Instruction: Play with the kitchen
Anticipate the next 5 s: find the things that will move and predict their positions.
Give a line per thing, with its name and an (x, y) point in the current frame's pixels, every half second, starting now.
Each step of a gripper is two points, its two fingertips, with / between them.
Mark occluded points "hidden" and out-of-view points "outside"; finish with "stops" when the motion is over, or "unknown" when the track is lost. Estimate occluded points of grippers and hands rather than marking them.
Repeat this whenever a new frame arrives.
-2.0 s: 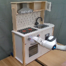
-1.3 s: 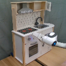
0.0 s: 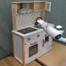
gripper: (38, 21)/(41, 25) (42, 17)/(44, 21) (46, 12)/(47, 18) (49, 10)/(49, 16) (52, 8)/(52, 14) (56, 7)/(55, 14) (60, 7)/(58, 13) (64, 6)/(61, 12) (65, 5)/(62, 11) (64, 8)/(64, 8) (63, 7)/(63, 7)

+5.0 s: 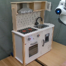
white toy microwave door: (48, 6) (48, 6) (48, 6) (48, 6) (47, 6) (45, 6) (44, 6) (42, 6) (41, 6) (40, 6) (40, 6)
gripper: (63, 7)/(63, 7) (61, 6)/(61, 6) (60, 6)/(60, 6) (57, 7)/(57, 7) (52, 7)/(52, 7) (49, 7)/(49, 7) (46, 7)/(46, 7) (43, 8)/(43, 8) (41, 7)/(41, 7) (39, 7)/(39, 7) (41, 5)/(41, 5)

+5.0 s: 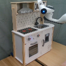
gripper: (41, 5)/(41, 5) (43, 6)/(43, 6) (43, 7)/(43, 7) (43, 5)/(45, 10) (42, 8)/(45, 13) (40, 12)/(43, 17) (39, 16)/(42, 19) (38, 20)/(41, 23) (37, 24)/(41, 26) (38, 28)/(41, 29) (38, 31)/(42, 32)

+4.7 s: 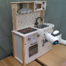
gripper: (38, 29)/(41, 30) (39, 31)/(42, 33) (39, 34)/(43, 35) (39, 36)/(43, 36) (39, 35)/(42, 36) (38, 35)/(42, 36) (36, 36)/(40, 37) (37, 36)/(39, 36) (38, 36)/(38, 36) stops

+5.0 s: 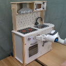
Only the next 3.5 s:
gripper: (38, 36)/(38, 36) (38, 36)/(38, 36) (38, 36)/(38, 36) (37, 36)/(39, 35) (36, 37)/(40, 35) (36, 36)/(40, 35) (37, 38)/(41, 37) (38, 39)/(42, 38)

